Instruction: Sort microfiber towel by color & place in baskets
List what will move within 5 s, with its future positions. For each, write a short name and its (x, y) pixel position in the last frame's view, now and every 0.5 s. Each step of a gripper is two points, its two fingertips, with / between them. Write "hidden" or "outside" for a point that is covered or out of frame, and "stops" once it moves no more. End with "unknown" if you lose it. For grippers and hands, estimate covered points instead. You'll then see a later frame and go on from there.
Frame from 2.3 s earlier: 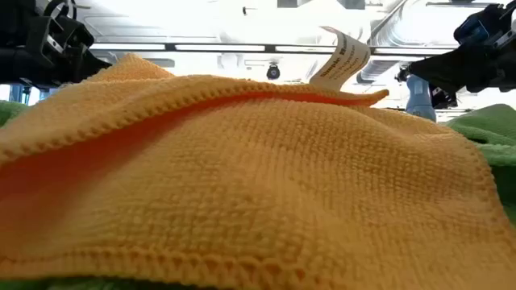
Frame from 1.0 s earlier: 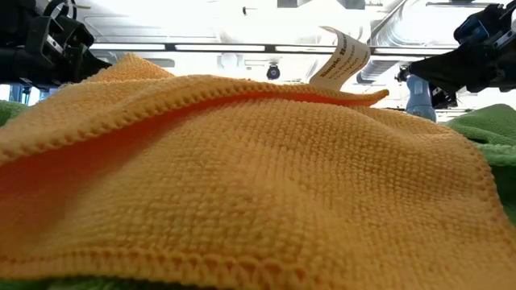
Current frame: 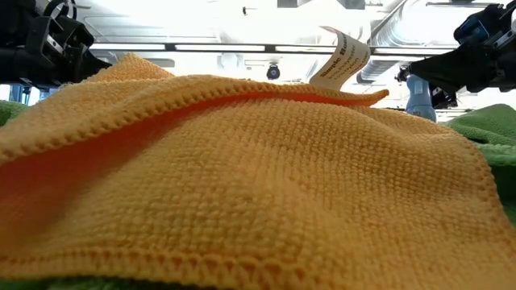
robot's right gripper: (410, 69)/(410, 69) (410, 69)/(410, 69) (409, 69)/(409, 69) (412, 69)/(412, 69) (413, 68)/(413, 68) (398, 79)/(398, 79) (409, 76)/(409, 77) (438, 122)/(438, 122) (427, 128)/(449, 130) (426, 147)/(455, 149) (435, 158)/(452, 158)

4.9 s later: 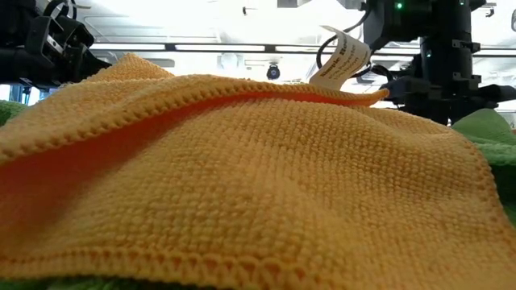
green microfiber towel: (481, 139) (472, 133) (410, 85) (455, 33) (493, 28) hidden hidden hidden hidden hidden hidden
robot's right gripper: (432, 158)/(455, 158) (428, 137)/(429, 138) (398, 34)/(398, 34) outside outside outside outside outside outside outside outside

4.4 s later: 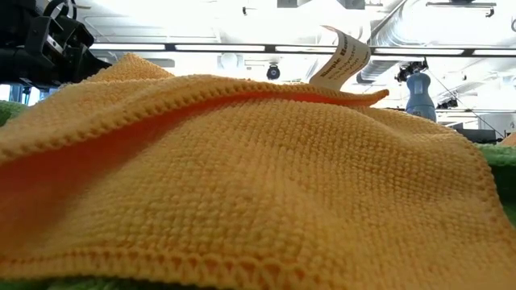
robot's left gripper: (135, 78)/(135, 78) (135, 78)/(135, 78) (135, 78)/(135, 78) (135, 78)/(135, 78) (135, 78)/(135, 78) (136, 77)/(136, 77) (132, 53)/(132, 53) (150, 64)/(150, 64) (136, 65)/(136, 65) (32, 73)/(32, 73) outside
robot's right gripper: outside outside outside outside outside (392, 12)/(392, 12) (357, 68)/(357, 68) (393, 76)/(393, 76) (417, 86)/(417, 86) stops

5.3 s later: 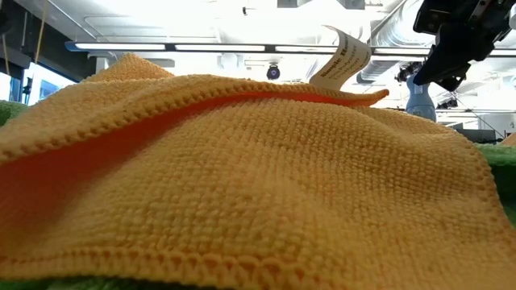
orange microfiber towel: hidden hidden hidden (0, 60) (160, 52) (247, 53) hidden hidden hidden hidden hidden
robot's left gripper: outside outside outside outside (172, 3)/(172, 3) (241, 7)/(241, 7) (255, 67)/(255, 67) (259, 112)/(259, 112) (261, 124)/(263, 123) (260, 118)/(266, 113) (238, 94)/(245, 90)
robot's right gripper: (414, 82)/(414, 82) (410, 81)/(410, 81) (411, 81)/(411, 81) (407, 83)/(407, 83) (402, 84)/(402, 84) (396, 86)/(396, 86) (393, 86)/(393, 86) (393, 86)/(393, 86) (393, 86)/(393, 86) (394, 87)/(394, 87) (398, 92)/(398, 92)

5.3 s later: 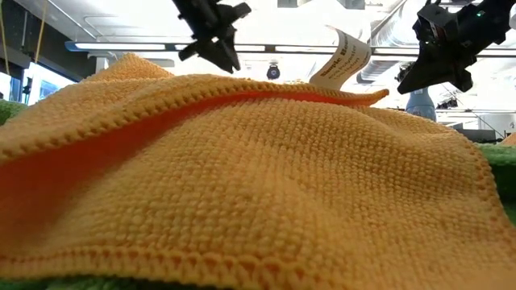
orange microfiber towel: hidden hidden hidden hidden hidden hidden hidden (248, 76) (278, 54) (307, 44) (285, 51)
robot's left gripper: (231, 72)/(235, 70) (197, 41)/(197, 41) (150, 38)/(150, 38) (128, 31)/(128, 31) (111, 28)/(111, 28) (105, 28)/(105, 28) (102, 27)/(102, 27) (102, 27)/(102, 27) (105, 28)/(105, 28) (106, 29)/(106, 29) (110, 31)/(110, 31)
robot's right gripper: (398, 92)/(398, 92) (375, 56)/(375, 56) (325, 55)/(325, 55) (265, 70)/(267, 72) (206, 118)/(214, 119) (207, 168)/(215, 166) (219, 135)/(219, 135) (252, 36)/(252, 37) (295, 9)/(295, 9) outside (284, 3)/(284, 3)

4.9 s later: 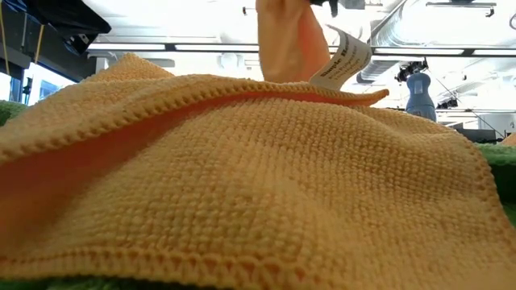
orange microfiber towel: (292, 48) (268, 67) (264, 81) hidden hidden hidden hidden hidden hidden hidden hidden
robot's left gripper: (110, 31)/(110, 31) (113, 33)/(113, 33) (113, 36)/(113, 36) (114, 37)/(114, 37) (114, 37)/(114, 37) (114, 37)/(114, 37) (113, 36)/(113, 36) (114, 36)/(114, 36) (114, 37)/(114, 37) (123, 50)/(121, 44) (130, 85)/(133, 85)
robot's right gripper: outside (264, 14)/(264, 14) (280, 74)/(280, 74) (267, 108)/(267, 108) (256, 141)/(256, 141) (259, 157)/(262, 158) (263, 124)/(273, 127) (274, 79)/(282, 82) (306, 54)/(306, 54) (324, 47)/(324, 47) (334, 43)/(334, 43)

